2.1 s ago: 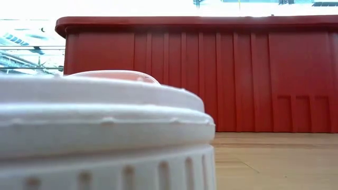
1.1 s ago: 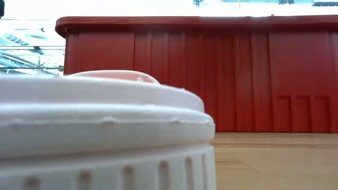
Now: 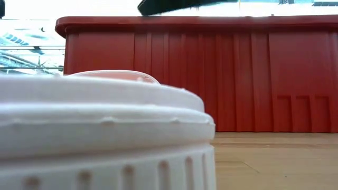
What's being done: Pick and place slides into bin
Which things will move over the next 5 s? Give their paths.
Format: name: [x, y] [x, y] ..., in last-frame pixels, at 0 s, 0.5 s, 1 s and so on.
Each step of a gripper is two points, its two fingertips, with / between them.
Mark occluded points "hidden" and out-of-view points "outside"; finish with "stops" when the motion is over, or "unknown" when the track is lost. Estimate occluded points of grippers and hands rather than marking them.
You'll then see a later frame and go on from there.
pale pink slide sandal: [105, 134] [105, 134] [108, 135] [127, 136] [159, 137] [167, 134] [166, 117] [158, 64] [150, 46] [155, 43] [139, 29]
right gripper: [143, 14]/[138, 7] [109, 40]/[106, 29] [113, 67]/[111, 49] [125, 85]/[124, 68] [129, 98]/[132, 79] [128, 100]/[133, 85] [125, 89]/[131, 79] outside outside outside outside

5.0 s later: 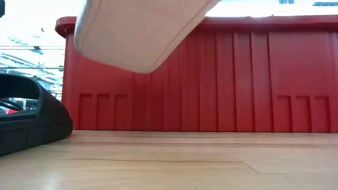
pale pink slide sandal: [138, 28] [147, 10] [168, 2] [190, 5] [203, 9] hidden hidden hidden hidden hidden hidden
right gripper: outside outside outside outside outside [224, 45]/[226, 42] [233, 61]/[234, 58] [230, 70]/[231, 67] [226, 83]/[227, 80] [224, 89]/[226, 86] [224, 90]/[226, 85]

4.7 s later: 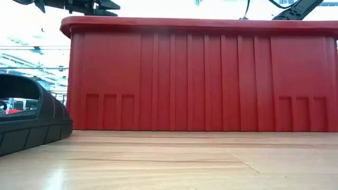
left gripper: [120, 8]/[118, 15] [120, 6]/[118, 14] [120, 6]/[118, 14] [120, 6]/[118, 14] [121, 4]/[118, 9] [121, 3]/[117, 5] outside outside outside outside outside
right gripper: [224, 89]/[226, 86] [223, 91]/[227, 84] [222, 89]/[226, 81] [218, 75]/[222, 69] [216, 59]/[220, 54] [213, 41]/[217, 38] [204, 20]/[208, 21] outside outside outside outside

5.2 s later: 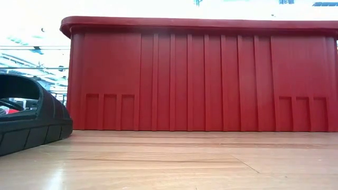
black slide sandal: [30, 117] [30, 117] [30, 117] [30, 117] [30, 117] [33, 118] [36, 117] [39, 93] [43, 64] [54, 37] [95, 23]
left gripper: outside outside [0, 41]/[28, 42] [6, 62]/[37, 63] [13, 83]/[46, 83] [19, 85]/[49, 84] [32, 87]/[46, 86] outside outside outside outside

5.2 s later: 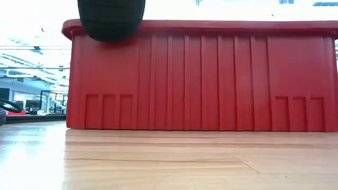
black slide sandal: [111, 17] [113, 12] [123, 3] hidden hidden [156, 1] [160, 1] hidden hidden hidden hidden

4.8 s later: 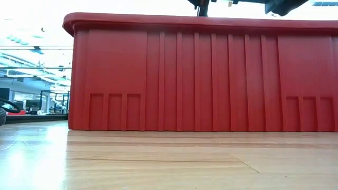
left gripper: outside outside outside outside outside [141, 6]/[137, 9] [142, 1]/[138, 5] [143, 1]/[139, 6] [142, 1]/[139, 5] [140, 1]/[138, 3] [138, 0]/[137, 2]
right gripper: outside outside [194, 3]/[198, 0] [206, 44]/[209, 41] [211, 66]/[213, 63] [210, 75]/[213, 72] [207, 89]/[211, 83] [208, 78]/[214, 72] [205, 78]/[212, 72] [200, 86]/[207, 80] [196, 92]/[203, 85]

